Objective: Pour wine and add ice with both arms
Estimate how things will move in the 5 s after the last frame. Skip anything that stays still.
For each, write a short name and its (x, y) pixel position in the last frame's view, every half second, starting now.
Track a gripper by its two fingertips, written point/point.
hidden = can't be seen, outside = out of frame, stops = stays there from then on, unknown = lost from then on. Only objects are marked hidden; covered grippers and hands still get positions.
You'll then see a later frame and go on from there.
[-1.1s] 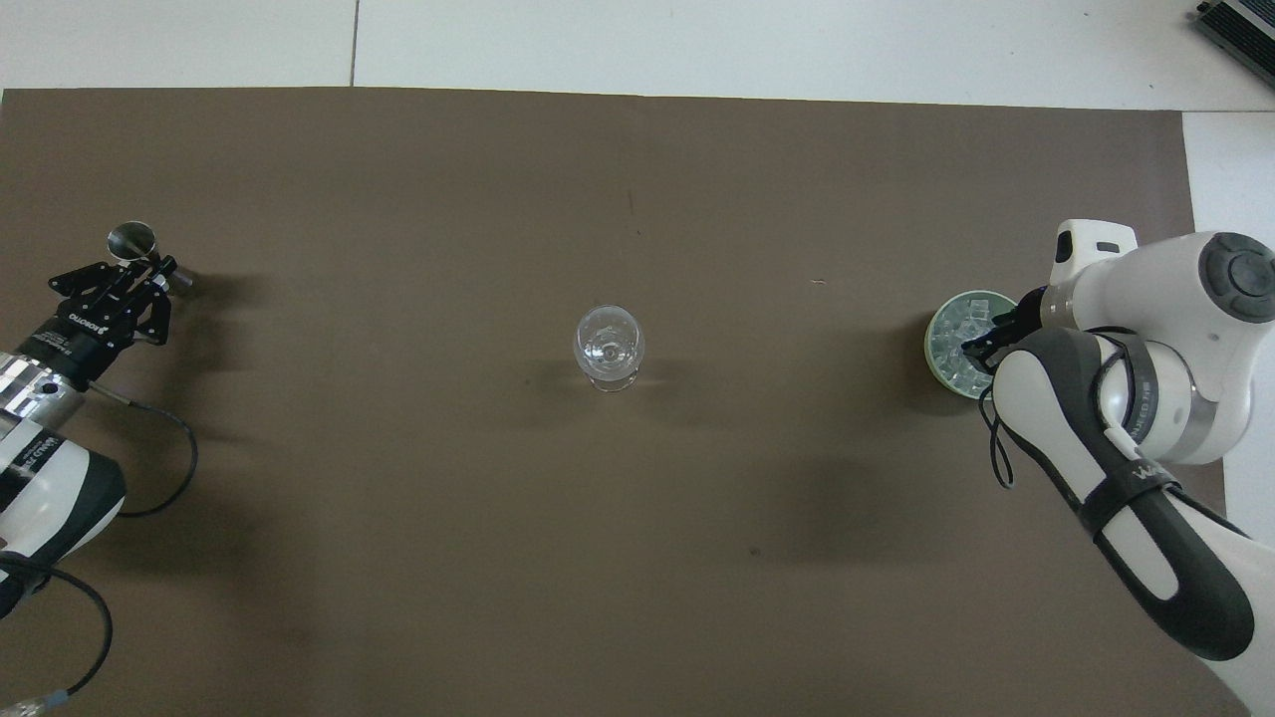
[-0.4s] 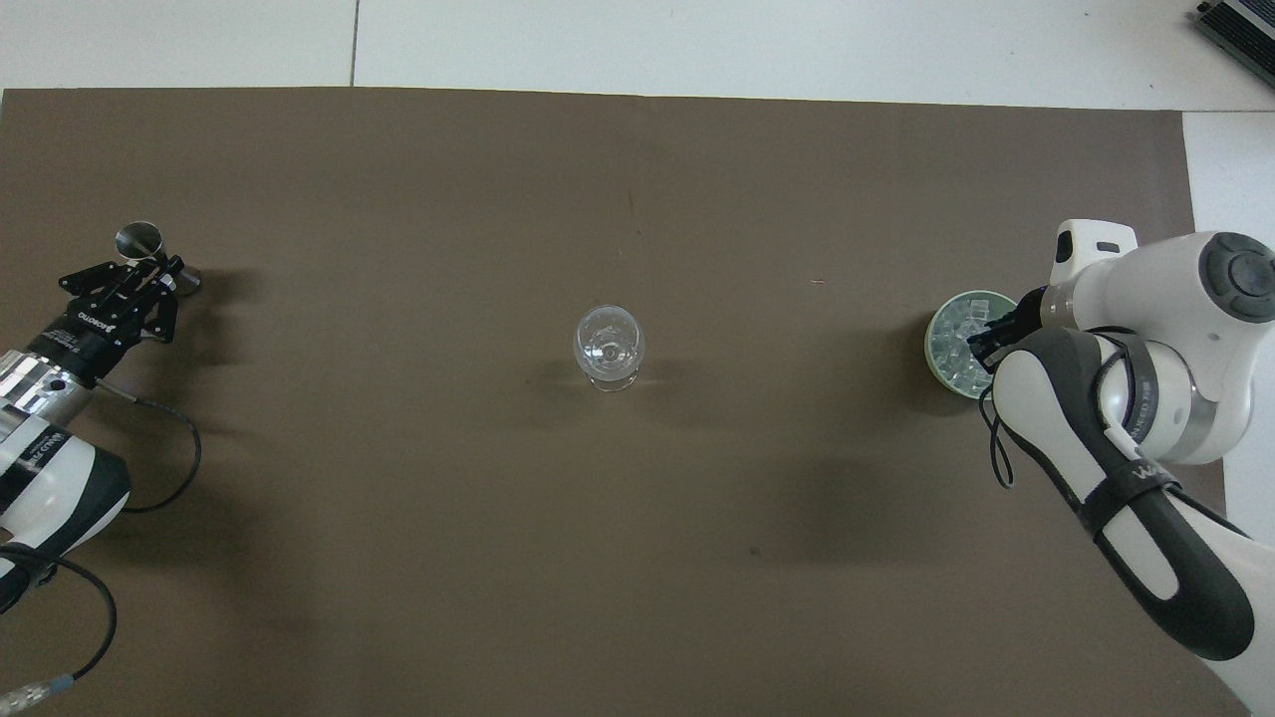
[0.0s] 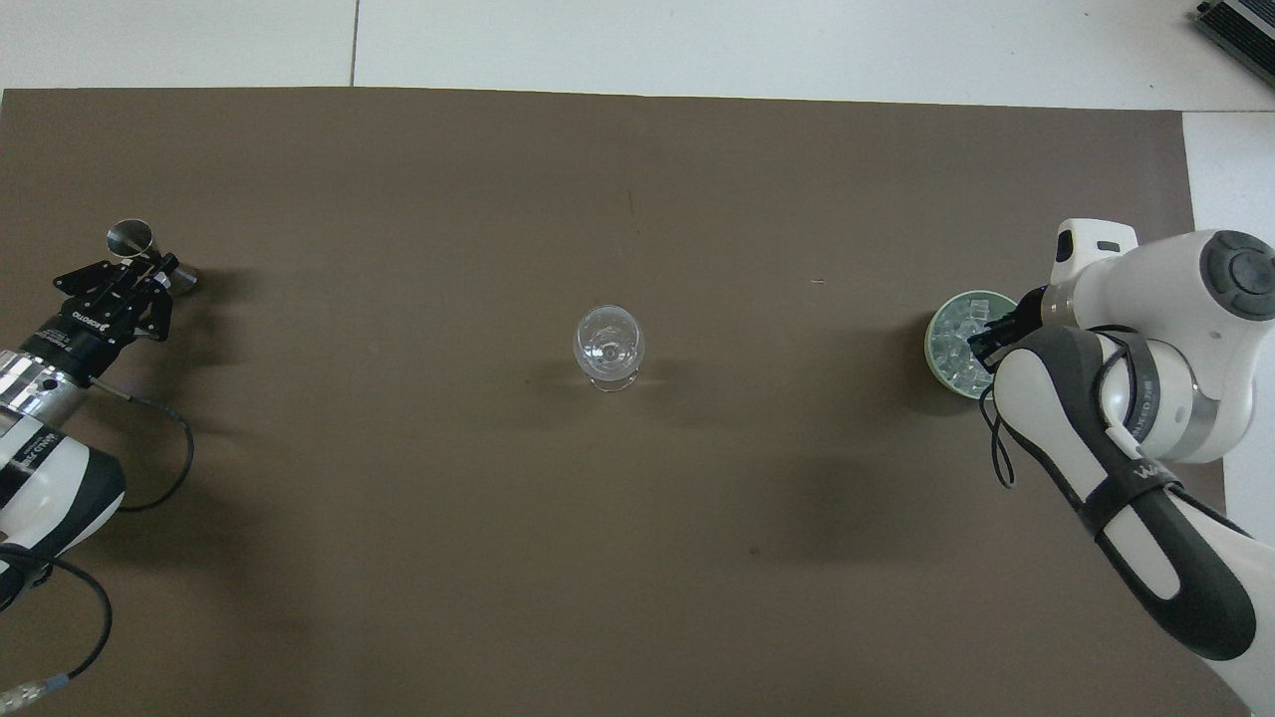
clear ice cube: (972, 354) (989, 335) (968, 314) (900, 295) (773, 296) (661, 310) (600, 339) (594, 349) (595, 352) (606, 351) (608, 351)
robot's left gripper: (155, 248)/(170, 255) (155, 247)/(174, 256) (139, 243)/(186, 265) (120, 239)/(185, 269) (102, 222)/(168, 251) (83, 196)/(157, 227) (111, 150)/(194, 200) (166, 120)/(232, 200) (190, 122)/(208, 216) (176, 159)/(135, 240) (176, 217)/(90, 251)
robot's right gripper: (989, 331)/(975, 343) (1004, 317)/(987, 327) (979, 301)/(958, 306) (907, 284)/(885, 283) (789, 284)/(766, 280) (670, 291)/(647, 285) (628, 322)/(605, 318) (619, 324)/(597, 321) (630, 328)/(582, 319) (641, 322)/(557, 307) (752, 282)/(667, 263)

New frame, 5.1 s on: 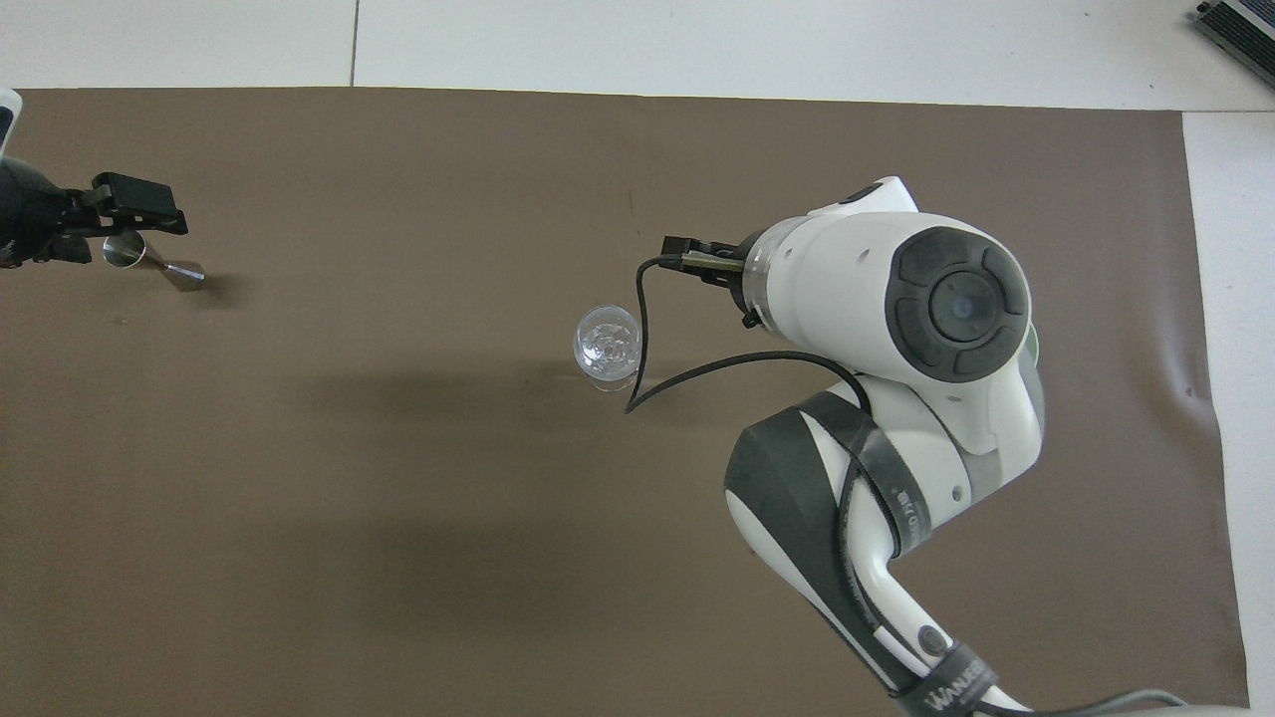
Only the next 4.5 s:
robot's left gripper: (178, 222)/(88, 248) (182, 242)/(78, 242) (147, 266)/(35, 266) (107, 270)/outside (93, 281)/outside (98, 296)/outside (99, 299)/outside (107, 304)/outside (121, 321)/outside (121, 319)/outside
robot's right gripper: (773, 277)/(688, 257) (907, 272)/(816, 252) (1017, 282)/(917, 262) (1137, 301)/(1028, 284) (1266, 330)/(1146, 317) (1242, 324)/(1126, 313) (1242, 345)/(1125, 340) (1247, 349)/(1131, 348) stops

